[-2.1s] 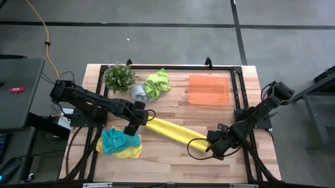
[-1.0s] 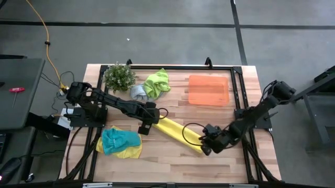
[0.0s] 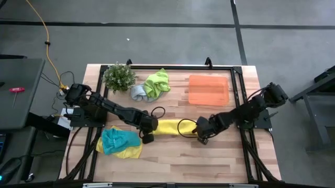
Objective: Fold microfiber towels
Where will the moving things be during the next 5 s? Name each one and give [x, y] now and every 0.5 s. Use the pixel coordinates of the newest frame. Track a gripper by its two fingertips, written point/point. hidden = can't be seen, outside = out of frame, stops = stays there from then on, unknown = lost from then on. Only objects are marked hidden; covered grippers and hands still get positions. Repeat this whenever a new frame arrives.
folded yellow towel: [176, 127] [178, 126] [177, 127] [174, 127] [171, 127] [170, 127] stops
robot's left gripper: [151, 130]/[151, 130] [149, 127]/[149, 127] [149, 128]/[149, 128] [147, 124]/[147, 124] [144, 127]/[144, 127] [143, 128]/[142, 131] [135, 123]/[135, 131] [133, 118]/[135, 125] [134, 115]/[137, 122] stops
robot's right gripper: [204, 131]/[204, 131] [211, 128]/[211, 128] [221, 126]/[221, 126] [209, 128]/[214, 126] [207, 130]/[213, 127] [206, 130]/[212, 127] [206, 129]/[212, 128] [198, 129]/[204, 129] [194, 128]/[201, 128] [193, 127]/[200, 127] [197, 127]/[199, 127]

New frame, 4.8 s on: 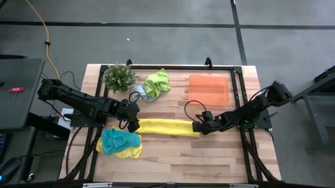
folded yellow towel: [167, 127] [170, 126] [190, 126] [191, 126] [189, 126] [181, 126] [178, 126] [174, 126] [172, 126] stops
robot's left gripper: [136, 114]/[139, 121] [138, 115]/[141, 121] [145, 115]/[147, 122] [154, 126]/[154, 126] [156, 127]/[156, 127] [156, 127]/[156, 127] [156, 128]/[156, 128] [157, 128]/[157, 128] [156, 127]/[156, 127] [156, 127]/[156, 127] [151, 126]/[151, 126]
robot's right gripper: [194, 127]/[199, 127] [200, 127]/[200, 127] [221, 124]/[221, 124] [220, 125]/[220, 125] [213, 125]/[213, 125] [190, 128]/[190, 128] [176, 123]/[176, 123] [169, 122]/[169, 122] [164, 123]/[164, 123] [162, 122]/[165, 122] [176, 121]/[181, 117]

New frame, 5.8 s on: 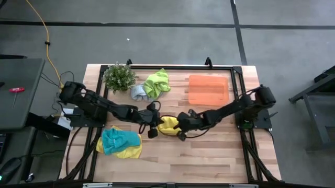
folded yellow towel: [170, 125] [170, 125] [170, 125] [170, 125] [170, 125] [170, 125] [171, 120] [175, 106] [180, 93] [185, 83] [194, 81]
robot's left gripper: [164, 123]/[164, 123] [158, 125]/[158, 125] [158, 125]/[158, 125] [158, 125]/[158, 125] [158, 125]/[158, 125] [158, 125]/[158, 125] [161, 126]/[161, 126] [157, 108]/[157, 108] [153, 102]/[153, 102] [154, 107]/[154, 107] [154, 107]/[154, 107]
robot's right gripper: [177, 126]/[178, 125] [180, 125]/[180, 125] [188, 123]/[188, 122] [191, 127]/[194, 127] [180, 127]/[186, 128] [178, 126]/[184, 127] [184, 127]/[184, 127] [195, 119]/[195, 119] [187, 91]/[187, 91] [194, 77]/[194, 77] [207, 79]/[207, 79]

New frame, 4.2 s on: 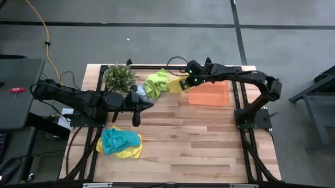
folded yellow towel: [180, 84] [189, 82] [197, 80] [204, 78] [207, 79] [209, 82] [211, 85] [212, 86] stops
orange plastic tray: [209, 90] [209, 90] [212, 90] [215, 90] stops
robot's right gripper: [187, 83]/[187, 83] [198, 79]/[198, 79] [211, 78]/[211, 78] [219, 77]/[219, 77] [223, 79]/[223, 79] [220, 88]/[220, 88] [222, 88]/[222, 88] [222, 89]/[224, 90] [222, 83]/[228, 84] [197, 84]/[199, 84] [189, 88]/[189, 88]

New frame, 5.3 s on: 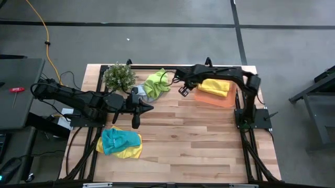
teal towel: [119, 140] [119, 140] [119, 140] [119, 140] [119, 140] [119, 140] [119, 140] [123, 137] [148, 124] [164, 120] [161, 128]
robot's left gripper: [154, 108]/[154, 108] [154, 108]/[154, 108] [154, 108]/[154, 108] [154, 108]/[154, 108] [145, 123]/[144, 125] [118, 143]/[116, 150] [119, 142]/[118, 148] [119, 137]/[119, 137] [154, 114]/[154, 114] [160, 117]/[160, 117] [148, 132]/[148, 132]
robot's right gripper: [190, 87]/[190, 87] [195, 93]/[195, 93] [197, 103]/[197, 103] [188, 97]/[188, 97] [194, 105]/[194, 105] [194, 105]/[194, 105] [195, 105]/[195, 105] [195, 105]/[195, 105] [194, 105]/[194, 105] [193, 109]/[193, 109] [183, 130]/[184, 124]

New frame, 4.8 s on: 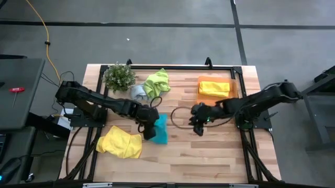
teal towel: [158, 128] [167, 127] [170, 126] [167, 127] [165, 128] [165, 128] [165, 128] [165, 128] [165, 128] [165, 127] [163, 121]
robot's left gripper: [154, 127]/[154, 127] [162, 130]/[162, 130] [165, 124]/[165, 125] [162, 122]/[162, 127] [161, 111]/[160, 118] [157, 123]/[156, 128] [161, 127]/[161, 132] [166, 125]/[165, 130] [168, 126]/[167, 131] [169, 123]/[168, 123] [165, 103]/[165, 103]
robot's right gripper: [188, 124]/[189, 121] [183, 132]/[184, 125] [189, 125]/[190, 118] [188, 124]/[190, 118] [188, 122]/[189, 116] stops

